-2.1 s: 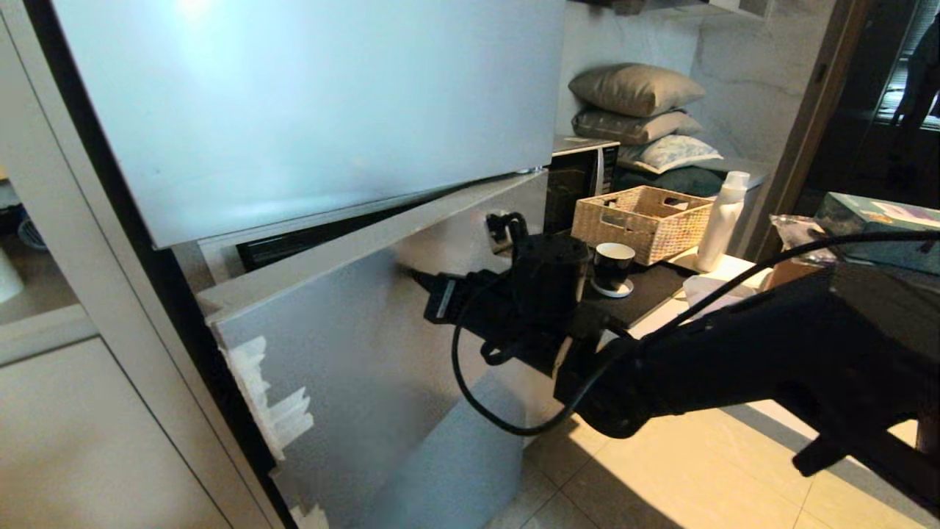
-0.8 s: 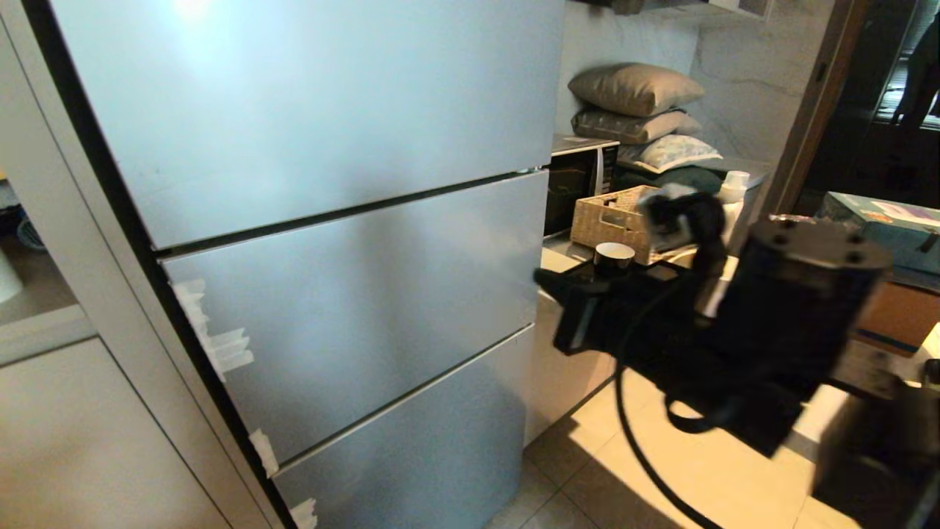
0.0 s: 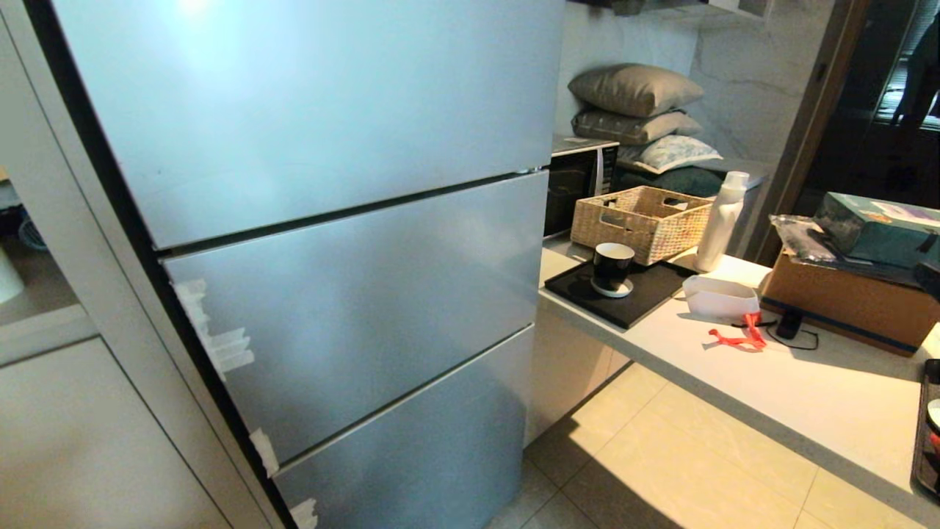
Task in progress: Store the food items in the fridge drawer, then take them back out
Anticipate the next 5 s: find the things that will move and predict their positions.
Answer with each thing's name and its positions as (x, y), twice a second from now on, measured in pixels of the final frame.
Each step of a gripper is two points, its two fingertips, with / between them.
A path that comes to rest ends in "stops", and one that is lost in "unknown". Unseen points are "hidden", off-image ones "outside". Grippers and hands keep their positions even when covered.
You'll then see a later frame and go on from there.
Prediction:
left gripper: outside outside outside outside outside outside outside outside outside (157, 304)/(152, 298) (178, 304)/(173, 298)

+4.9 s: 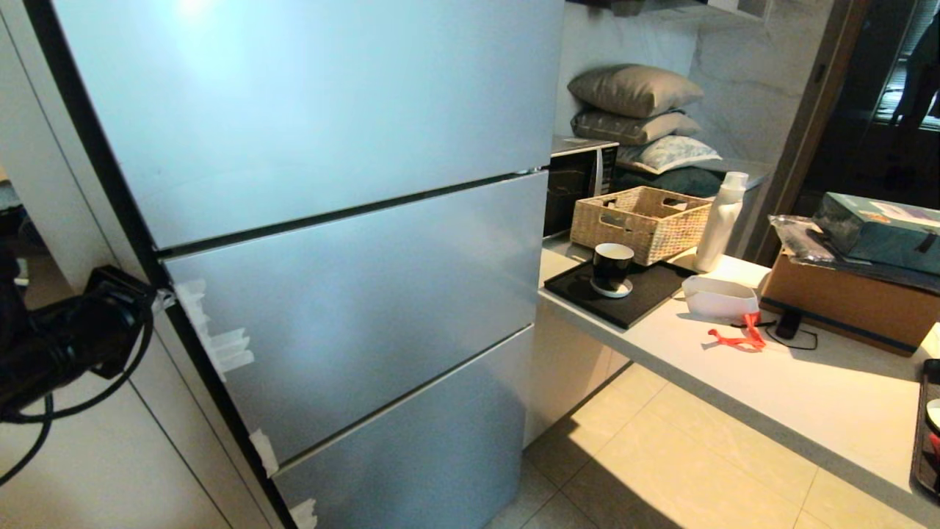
silver middle fridge door: (363, 306) (366, 310) (370, 314) (378, 323) (436, 359) (559, 365) (714, 348) (717, 325) (711, 341) (726, 355) (783, 367)
clear plastic crisper drawer: hidden hidden hidden hidden (383, 319) (383, 319) (383, 319) (383, 319) (383, 319) (399, 316) (472, 311)
red-orange bell pepper: hidden hidden hidden hidden (388, 298) (388, 298) (388, 298) (388, 298) (388, 298) (402, 296) (469, 293)
pinkish-red meat chunk: hidden hidden hidden hidden (317, 335) (317, 335) (317, 335) (317, 335) (317, 335) (332, 331) (401, 320)
left gripper: (175, 300)/(170, 294) (185, 316)/(181, 309) (196, 331)/(191, 324) (212, 351)/(207, 344) (214, 409)/(208, 399) outside outside outside outside outside outside

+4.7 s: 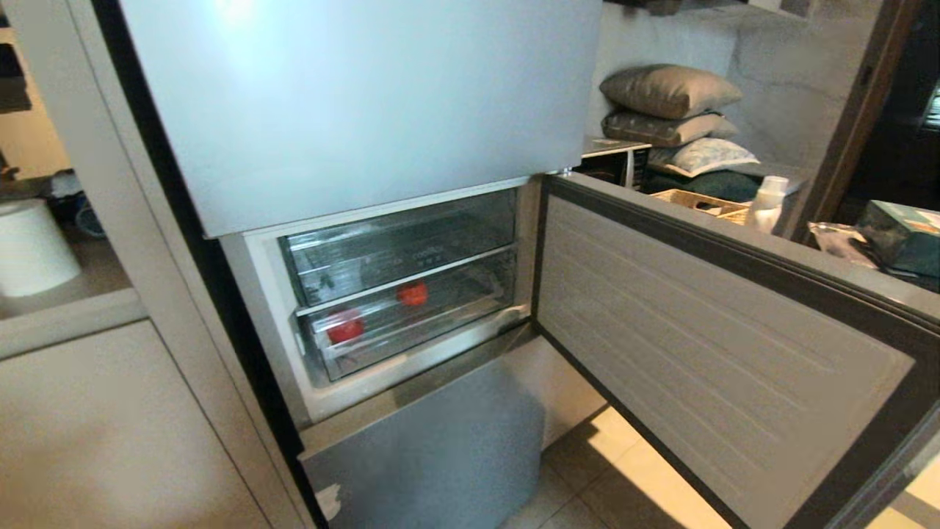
silver middle fridge door: (740, 360) (821, 372) (879, 379) (910, 379) (916, 356) (922, 311) (924, 305) stops
clear plastic crisper drawer: (411, 313) (525, 309) (631, 321) (688, 324) (696, 305) (707, 275) (712, 262) (715, 254) stops
red-orange bell pepper: (413, 294) (518, 291) (614, 302) (666, 304) (671, 288) (679, 264) (682, 251) stops
pinkish-red meat chunk: (344, 328) (450, 313) (541, 314) (590, 311) (595, 295) (599, 270) (602, 257) stops
right gripper: outside outside outside outside outside outside outside outside (796, 351)/(803, 346) (647, 287)/(665, 283) (595, 256)/(648, 256)

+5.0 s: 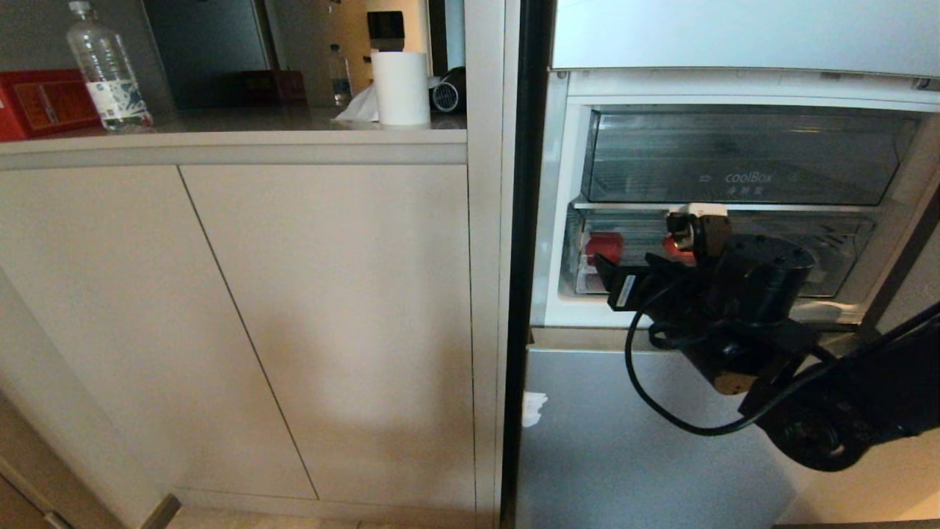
clear plastic crisper drawer: (715, 254) (715, 254) (715, 254) (715, 254) (715, 254) (715, 254) (719, 256) (731, 263) (743, 271) stops
red-orange bell pepper: (684, 244) (684, 244) (684, 244) (684, 244) (684, 244) (684, 244) (690, 247) (702, 255) (712, 264) stops
pinkish-red meat chunk: (604, 250) (604, 250) (604, 250) (604, 250) (604, 250) (604, 250) (608, 253) (616, 262) (623, 270) stops
right gripper: (595, 256)/(648, 256) (586, 247)/(637, 248) (577, 239)/(626, 241) (569, 237)/(618, 239) (567, 236)/(608, 238) (575, 234)/(586, 234) (578, 237)/(587, 237) (586, 249)/(595, 249) (594, 262)/(605, 262) (597, 272)/(619, 270) (598, 285)/(651, 282)

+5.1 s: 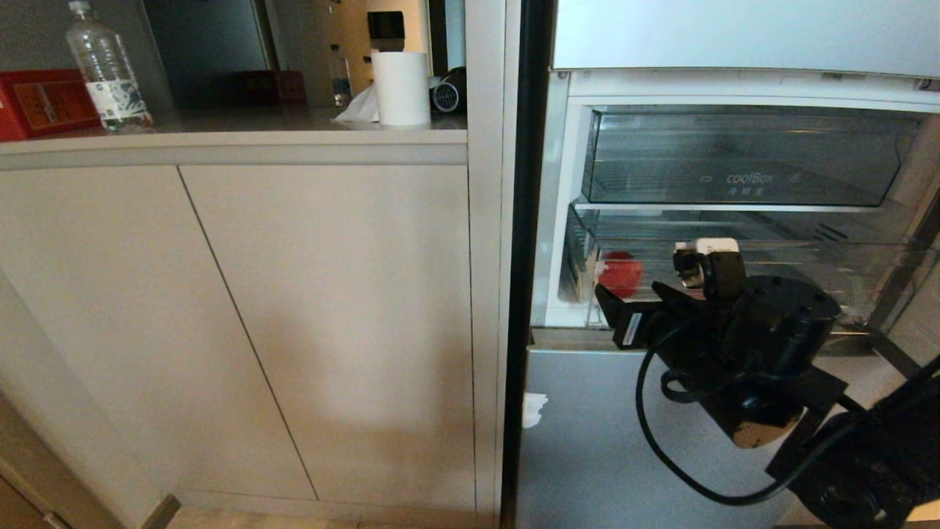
clear plastic crisper drawer: (746, 275) (746, 275) (746, 275) (746, 275) (746, 275) (746, 275) (746, 275) (756, 286) (767, 297) (776, 306) (790, 320)
red-orange bell pepper: (714, 267) (714, 267) (714, 267) (714, 267) (714, 267) (714, 267) (714, 267) (729, 279) (744, 291) (755, 301) (772, 317)
pinkish-red meat chunk: (620, 275) (620, 275) (620, 275) (620, 275) (620, 275) (620, 275) (620, 275) (629, 290) (639, 304) (648, 315) (662, 334)
right gripper: (598, 287)/(655, 284) (627, 264)/(667, 261) (657, 241)/(679, 238) (685, 221)/(691, 217) (701, 234)/(707, 229) (728, 225)/(734, 222) (713, 235)/(719, 232) (720, 249)/(726, 247) (731, 264)/(737, 262) (750, 280)/(756, 278) (774, 299)/(780, 297)

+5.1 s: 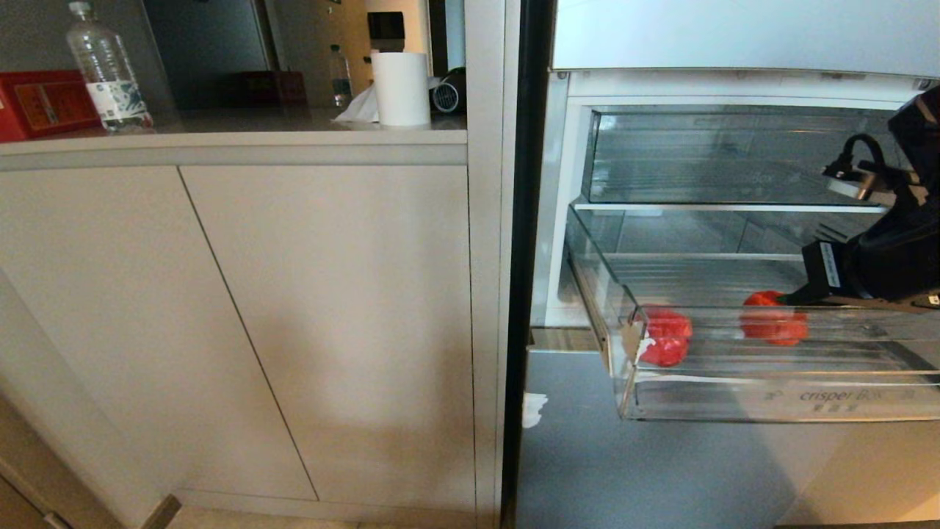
red-orange bell pepper: (774, 319) (773, 317) (773, 317) (773, 317) (773, 317) (773, 317) (773, 317) (777, 313) (782, 309) (832, 277) (928, 272)
right gripper: (777, 301)/(783, 300) (763, 271)/(769, 268) (754, 273)/(762, 270) (746, 277)/(780, 278) (738, 281)/(798, 285) (731, 292)/(803, 296) (726, 309)/(801, 310) (733, 304)/(806, 306) (741, 300)/(812, 302) (784, 270)/(858, 273) (878, 260)/(939, 263)

